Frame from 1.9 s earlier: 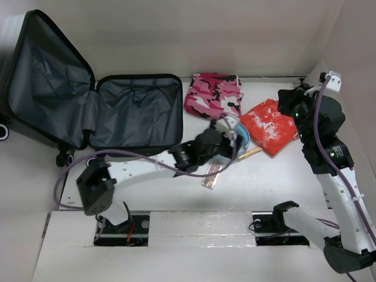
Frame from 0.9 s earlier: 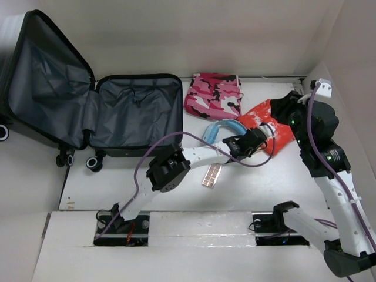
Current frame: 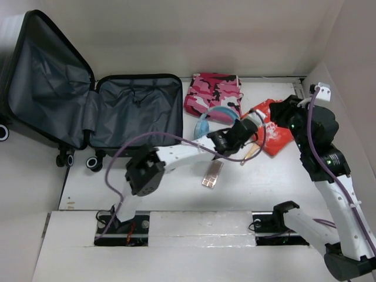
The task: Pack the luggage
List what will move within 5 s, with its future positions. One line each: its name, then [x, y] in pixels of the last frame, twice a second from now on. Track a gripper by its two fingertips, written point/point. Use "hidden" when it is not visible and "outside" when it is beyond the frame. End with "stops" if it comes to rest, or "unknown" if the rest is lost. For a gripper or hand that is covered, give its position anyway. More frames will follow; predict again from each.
light blue headphones: [217, 127] [147, 102] [136, 116] [137, 120] stops
gold cosmetic tube: [250, 153] [250, 153] [250, 153] [251, 152] [246, 144] [209, 100] [167, 114] stops
robot's left gripper: [238, 131]/[240, 133] [157, 79]/[160, 78] [145, 109]/[159, 106] [186, 116]/[202, 115] [187, 134]/[202, 136] [193, 155]/[207, 161] [186, 157]/[200, 162] [208, 169]/[224, 177] [205, 171]/[220, 178] [207, 167]/[217, 170] [165, 83]/[175, 79]
robot's right gripper: [272, 102]/[280, 104] [252, 119]/[258, 119] [238, 146]/[250, 148] [246, 156]/[253, 159] [244, 156]/[245, 157] [215, 108]/[217, 108] [166, 103]/[178, 102] [220, 112]/[232, 113] [231, 124]/[243, 125] [234, 123]/[246, 124] [230, 136]/[241, 137]

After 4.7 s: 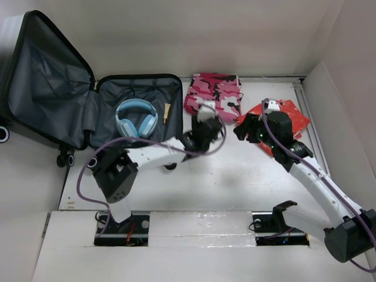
pink camouflage garment: [213, 98] [213, 98] [213, 98] [213, 98] [213, 98] [213, 98] [213, 97] [213, 97] [213, 95] [202, 93] [178, 94]
robot's left gripper: [201, 127]/[211, 128] [158, 91]/[169, 87] [177, 89]/[192, 84] [217, 114]/[226, 104] [213, 123]/[218, 111] [211, 118]/[215, 107] [208, 119]/[212, 109] [208, 114]/[209, 113] [209, 101]/[210, 101] [192, 84]/[193, 83] [172, 71]/[174, 71]
robot's right gripper: [235, 129]/[246, 130] [226, 138]/[237, 137] [228, 136]/[240, 136] [247, 131]/[260, 130] [241, 142]/[253, 139] [242, 149]/[254, 144] [242, 150]/[253, 144] [246, 148]/[257, 141] [243, 147]/[254, 140] [238, 143]/[248, 136] [236, 143]/[246, 136]

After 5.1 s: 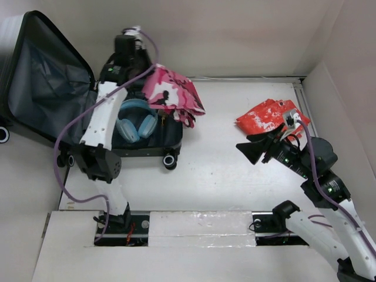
pink camouflage garment: [172, 95] [155, 101] [141, 106] stops
red and white garment: [273, 125] [273, 125] [273, 125] [273, 125] [274, 125] [273, 125] [257, 127] [249, 127] [250, 127] [220, 109] [175, 98]
robot's left gripper: [153, 69]/[155, 68] [116, 91]/[117, 90] [108, 94]/[120, 83] [222, 118]/[235, 116] [247, 134]/[258, 130] [252, 133]/[253, 133] [221, 132]/[226, 130] [210, 140]/[223, 136] [229, 135]/[231, 134] [211, 114]/[213, 114] [137, 83]/[139, 82]
robot's right gripper: [237, 143]/[246, 136] [238, 143]/[248, 136] [236, 142]/[247, 135] [274, 122]/[287, 118] [255, 125]/[268, 122] [252, 127]/[265, 123] [246, 127]/[259, 124] [241, 127]/[253, 124] stops

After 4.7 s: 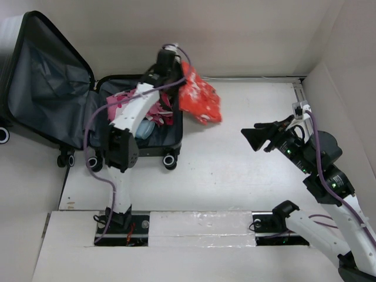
space-print hard-shell suitcase: [89, 99] [89, 99] [89, 99] [89, 99] [89, 99] [89, 98] [89, 98] [92, 96] [102, 97] [112, 102] [135, 110]
red and white garment: [197, 95] [158, 100] [143, 103] [142, 103] [142, 103] [142, 103] [142, 103] [142, 103] [142, 103] [142, 103] hidden
robot's left gripper: [184, 81]/[186, 81] [117, 104]/[119, 103] [97, 106]/[106, 98] [53, 139]/[62, 124] [33, 139]/[40, 125] [30, 138]/[35, 130] [30, 129]/[31, 127] [52, 130]/[53, 128] [105, 98]/[107, 97] [166, 105]/[175, 108] [155, 35]/[172, 40]
robot's right gripper: [242, 128]/[254, 124] [241, 130]/[252, 125] [231, 137]/[241, 132] [221, 147]/[228, 142] [220, 151]/[227, 145] [220, 153]/[227, 147] [220, 156]/[228, 150] [217, 156]/[225, 151] [213, 152]/[221, 148] [209, 142]/[219, 138] [213, 139]/[223, 136]

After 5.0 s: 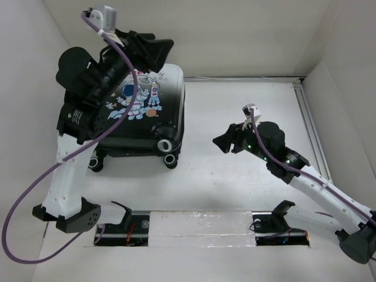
space-print hard-shell suitcase: [136, 110] [135, 109] [137, 109] [158, 111] [198, 118] [191, 121] [189, 121] [185, 120] [197, 113] [212, 109] [215, 109]
robot's left gripper: [154, 35]/[171, 40] [81, 83]/[93, 72] [68, 106]/[77, 98] [105, 114]/[112, 107] [145, 126]/[152, 121] [149, 142]/[161, 135] [141, 79]/[146, 75] [123, 100]/[124, 97] [140, 130]/[142, 128] [163, 142]/[172, 136] [173, 129]/[175, 128]
robot's right gripper: [213, 139]/[223, 136] [214, 139]/[214, 139] [202, 129]/[206, 129] [209, 108]/[214, 108] [247, 105]/[252, 106] [219, 74]/[227, 75] [245, 112]/[245, 112] [234, 128]/[234, 128] [234, 90]/[234, 90] [219, 78]/[219, 78] [228, 141]/[232, 140]

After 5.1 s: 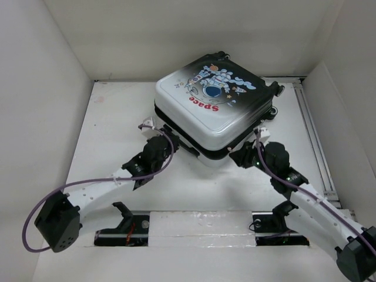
space-print hard-shell suitcase: [215, 109] [215, 109] [215, 109] [217, 108] [219, 106] [213, 110] [216, 119] [217, 116] [216, 110] [215, 108] [217, 107]
robot's left gripper: [174, 137]/[177, 135] [173, 145]/[181, 142] [174, 141]/[180, 138] [177, 139]/[181, 137] [180, 136]/[183, 134] [175, 145]/[178, 143] [171, 145]/[173, 143] [173, 151]/[175, 149] [179, 147]/[182, 145] [199, 151]/[202, 149] [193, 146]/[197, 144]
robot's right gripper: [229, 153]/[233, 152] [227, 148]/[234, 147] [225, 150]/[232, 149] [225, 154]/[229, 153] [231, 153]/[231, 153] [218, 165]/[218, 165] [201, 178]/[201, 177] [214, 174]/[214, 173] [223, 152]/[223, 152] [243, 147]/[243, 147] [234, 157]/[234, 157]

